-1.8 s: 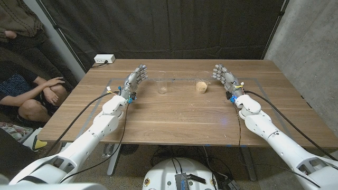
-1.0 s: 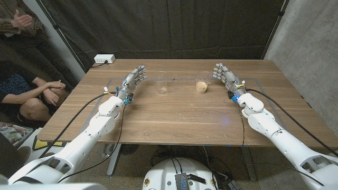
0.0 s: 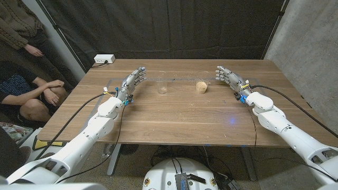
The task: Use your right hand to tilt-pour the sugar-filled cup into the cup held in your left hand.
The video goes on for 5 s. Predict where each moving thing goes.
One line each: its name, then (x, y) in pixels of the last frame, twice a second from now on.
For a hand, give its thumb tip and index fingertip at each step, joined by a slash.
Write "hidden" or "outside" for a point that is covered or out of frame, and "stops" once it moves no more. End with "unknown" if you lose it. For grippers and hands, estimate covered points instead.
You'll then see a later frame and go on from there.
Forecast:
left robot hand: (141, 67)/(145, 68) (142, 68)/(146, 68) (144, 68)/(147, 69) (146, 69)/(150, 69) (148, 70)/(152, 70) (149, 71)/(152, 71) (149, 71)/(152, 71) (149, 72)/(152, 72) (148, 72)/(150, 72) stops
right robot hand: (221, 66)/(217, 67) (223, 68)/(219, 68) (225, 71)/(223, 70) (225, 80)/(227, 72) (225, 83)/(228, 74) (224, 85)/(228, 75) (222, 86)/(226, 76) (220, 87)/(223, 76) (216, 86)/(220, 76) (213, 86)/(218, 76) (209, 85)/(215, 76)

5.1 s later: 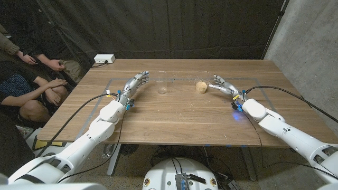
left robot hand: (145, 72)/(149, 72) (145, 72)/(148, 72) (143, 72)/(147, 72) (142, 72)/(146, 72) (140, 72)/(144, 72) (139, 71)/(144, 71) stops
right robot hand: (209, 85)/(214, 75) (207, 85)/(213, 76) (205, 85)/(211, 76) (202, 85)/(209, 76) (199, 84)/(206, 75) (197, 82)/(204, 74) (196, 82)/(203, 74) (197, 84)/(204, 75) (196, 84)/(203, 75) (194, 83)/(201, 75) (193, 82)/(200, 75)

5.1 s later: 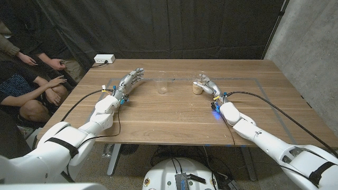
clear plastic cup with sugar: (199, 83) (201, 81) (203, 79) (207, 77) (211, 75) stops
left robot hand: (139, 69)/(143, 69) (140, 69)/(144, 69) (141, 69)/(145, 69) (142, 69)/(146, 69) (142, 70)/(146, 70) (143, 71)/(147, 71) (142, 71)/(146, 71) (139, 72)/(143, 73) (137, 73)/(140, 73) (135, 73)/(137, 73) (134, 74)/(136, 72)
right robot hand: (193, 82)/(200, 75) (196, 81)/(202, 73) (199, 79)/(204, 71) (202, 77)/(206, 69) (207, 74)/(210, 67) (210, 73)/(213, 66) (211, 73)/(214, 66) (211, 74)/(214, 67) stops

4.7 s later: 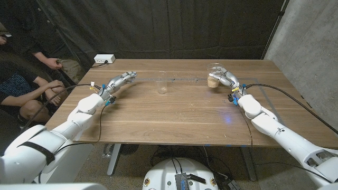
left robot hand: (134, 73)/(136, 72) (134, 74)/(136, 72) (136, 75)/(135, 73) (139, 78)/(136, 75) (141, 79)/(138, 77) (144, 80)/(141, 77) (144, 79)/(143, 76) (146, 79)/(144, 75) (148, 81)/(146, 75) (150, 83)/(148, 76) (152, 84)/(150, 77)

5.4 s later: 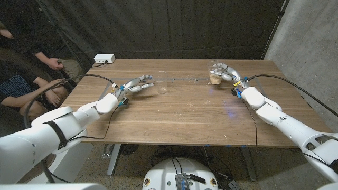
clear plastic cup with sugar: (215, 72) (216, 72) (217, 72) (218, 72) (220, 72) (220, 72) (221, 73) (222, 73) (222, 73) (223, 72) (225, 71)
empty clear plastic cup: (162, 82) (162, 82) (162, 82) (162, 82) (162, 82) (161, 82) (161, 81) (163, 81) (165, 80) (166, 79) (165, 76)
left robot hand: (154, 84)/(152, 77) (155, 84)/(153, 74) (157, 84)/(155, 74) (161, 84)/(159, 74) (163, 84)/(160, 75) (165, 83)/(161, 74) (167, 82)/(163, 74) (168, 83)/(165, 76) (169, 83)/(166, 76) (169, 81)/(166, 75) (169, 78)/(166, 72)
right robot hand: (211, 72)/(212, 65) (211, 72)/(213, 65) (213, 72)/(214, 66) (214, 72)/(216, 66) (216, 72)/(218, 66) (217, 72)/(218, 66) (217, 72)/(219, 66) (218, 72)/(219, 66) (219, 72)/(220, 66) (220, 71)/(221, 66) (221, 69)/(223, 64)

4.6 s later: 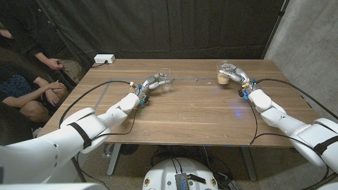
clear plastic cup with sugar: (223, 72) (225, 70) (227, 68) (229, 66) (231, 64) (232, 64) (233, 62) (233, 60) (234, 54) (234, 47) (233, 40)
empty clear plastic cup: (166, 79) (164, 75) (163, 71) (161, 67) (160, 65) (160, 66) (160, 66) (161, 65) (161, 65) stops
left robot hand: (170, 81)/(166, 75) (169, 77)/(165, 71) (168, 73)/(164, 67) (166, 70)/(163, 63) (165, 67)/(162, 61) (166, 68)/(162, 62) (166, 68)/(163, 62) (166, 68)/(164, 62) (166, 67)/(164, 62) stops
right robot hand: (220, 71)/(221, 66) (221, 69)/(224, 64) (223, 66)/(226, 61) (224, 64)/(228, 59) (226, 63)/(231, 57) (227, 62)/(231, 57) (228, 61)/(232, 55) (229, 58)/(232, 52) (229, 52)/(232, 46) (229, 45)/(232, 40) (228, 37)/(231, 32)

